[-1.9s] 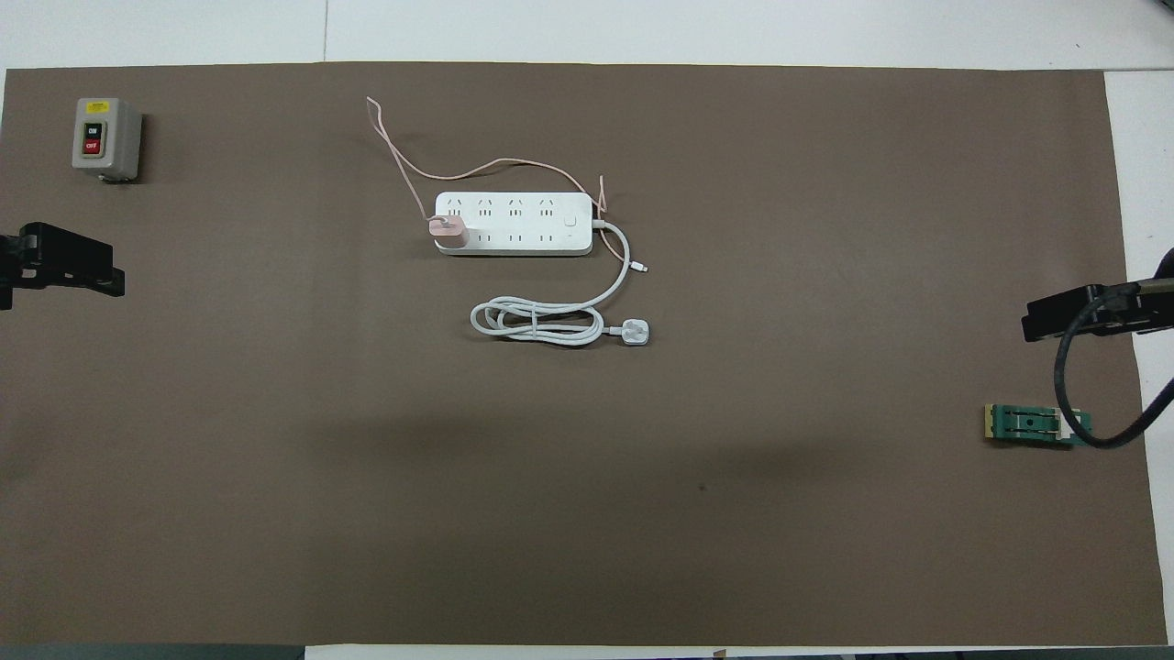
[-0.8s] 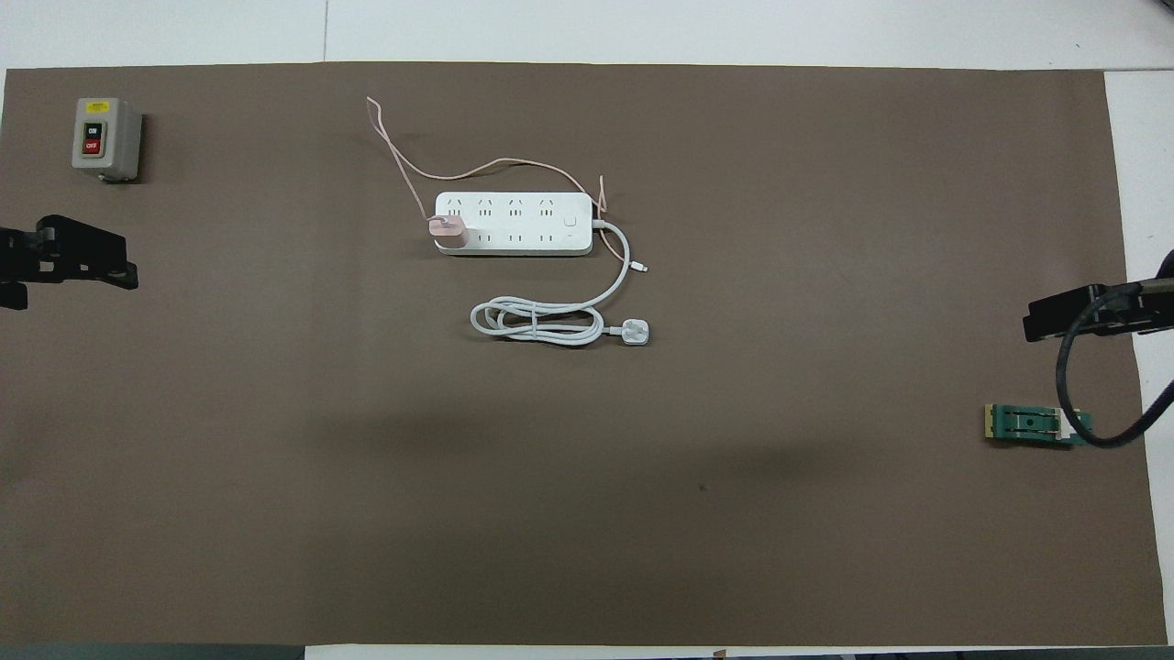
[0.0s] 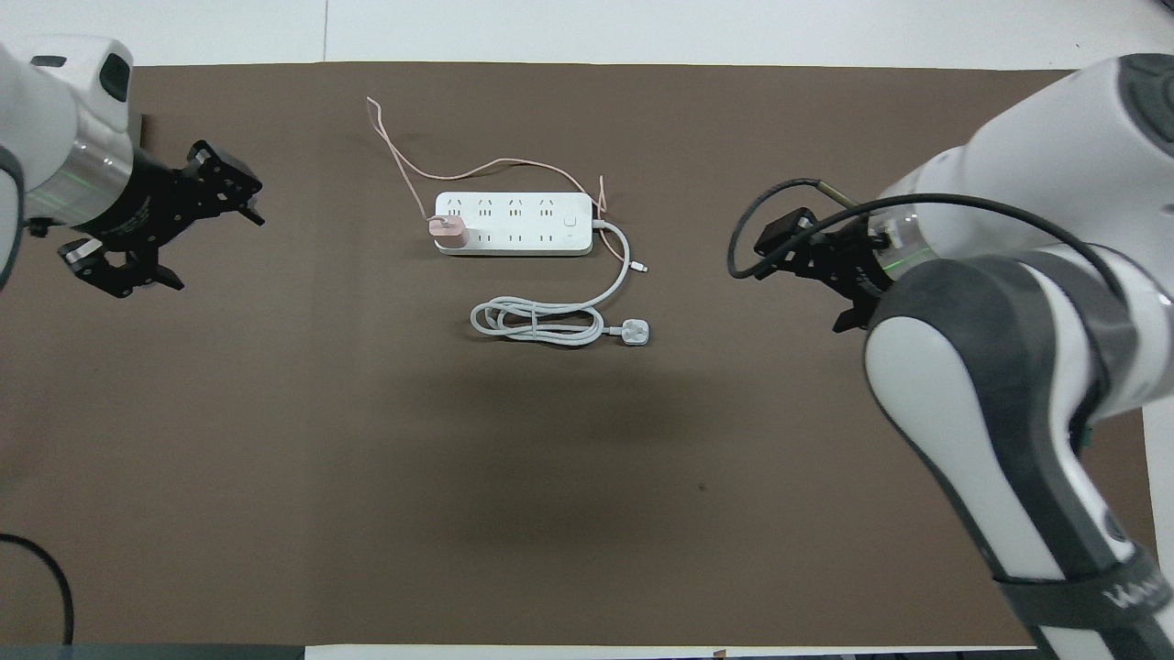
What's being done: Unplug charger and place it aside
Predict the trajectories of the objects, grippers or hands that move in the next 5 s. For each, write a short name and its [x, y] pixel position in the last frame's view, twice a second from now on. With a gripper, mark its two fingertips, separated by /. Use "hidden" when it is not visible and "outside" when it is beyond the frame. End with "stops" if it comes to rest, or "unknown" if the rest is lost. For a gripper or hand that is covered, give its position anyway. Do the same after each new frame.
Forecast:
pink charger with cable: [446, 229] [446, 229] [446, 229] [446, 229] [446, 229] [446, 229] [446, 229] [446, 229] [446, 229] [417, 220] [282, 191]
robot's left gripper: [248, 218]/[174, 278] [326, 167]/[297, 242] [409, 175]/[398, 244] [434, 176]/[429, 242] [433, 174]/[429, 239] [434, 185]/[432, 248] [452, 206]/[449, 258] [446, 221]/[445, 242] [446, 221]/[445, 242] [434, 211]/[433, 233] [287, 179]/[285, 204]
robot's right gripper: [838, 320]/[766, 273] [657, 313]/[617, 252] [582, 301]/[560, 238] [566, 283]/[552, 222] [564, 266]/[551, 206] [569, 256]/[557, 196] stops

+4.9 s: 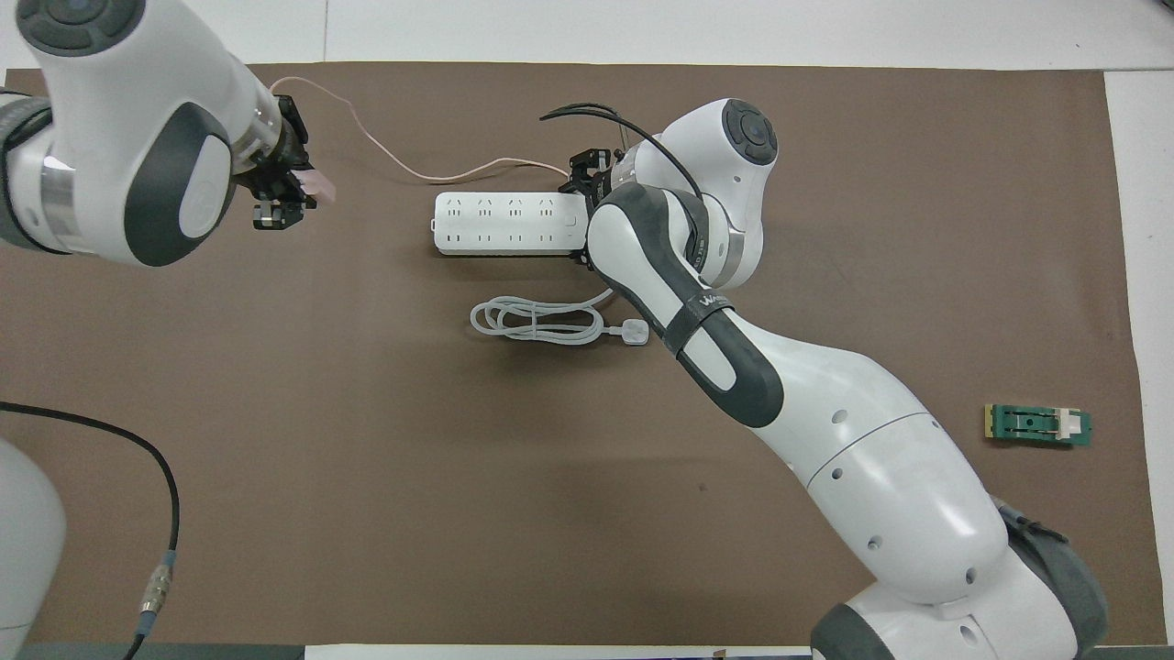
pink charger with cable: [308, 187] [133, 212] [63, 239] [88, 269] [132, 294] [145, 302] stops
robot's left gripper: [317, 174]/[317, 199] [128, 207]/[118, 233] [35, 230]/[20, 255] [94, 254]/[79, 278] [93, 242]/[58, 296] [76, 224]/[10, 290] [60, 249]/outside [79, 273]/outside [93, 302]/outside [88, 318]/outside [114, 310]/[6, 325]
robot's right gripper: [575, 252]/[564, 194] [573, 251]/[561, 190] [625, 218]/[608, 148] [723, 210]/[687, 133] [906, 203]/[832, 152] [1039, 188]/[945, 176] [1138, 253]/[1035, 260] [1163, 297]/[1057, 306] [1172, 302]/[1067, 308] outside/[1069, 309] outside/[1079, 309]

